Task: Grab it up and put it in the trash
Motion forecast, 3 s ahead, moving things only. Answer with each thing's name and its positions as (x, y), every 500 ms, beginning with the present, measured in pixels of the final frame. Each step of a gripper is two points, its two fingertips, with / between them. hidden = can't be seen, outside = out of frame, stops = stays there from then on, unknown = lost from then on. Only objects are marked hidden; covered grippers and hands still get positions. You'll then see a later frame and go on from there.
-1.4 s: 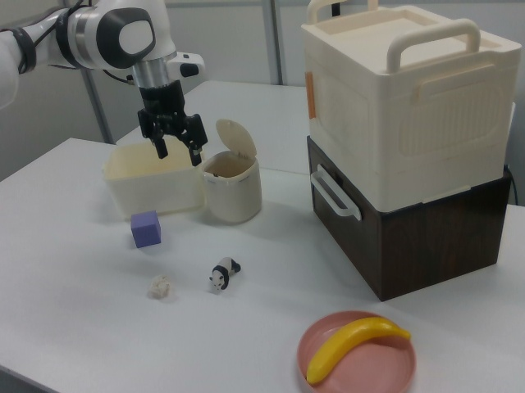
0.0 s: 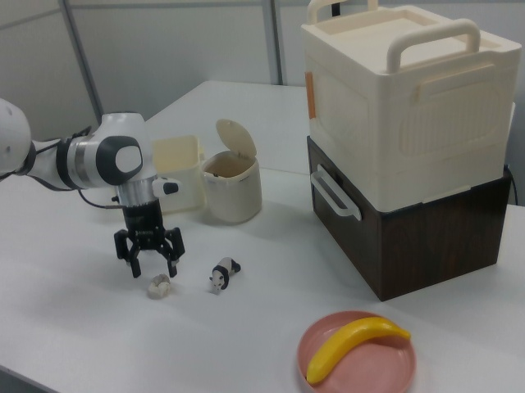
crumpled white paper ball: (159, 287) (157, 282) (168, 224) (178, 171) hidden hidden hidden
gripper: (176, 276)/(142, 277) (172, 290)/(148, 291) (171, 255)/(169, 255) (191, 166)/(190, 166) (235, 152)/(231, 152) (244, 147)/(218, 145) (206, 174)/(177, 170)

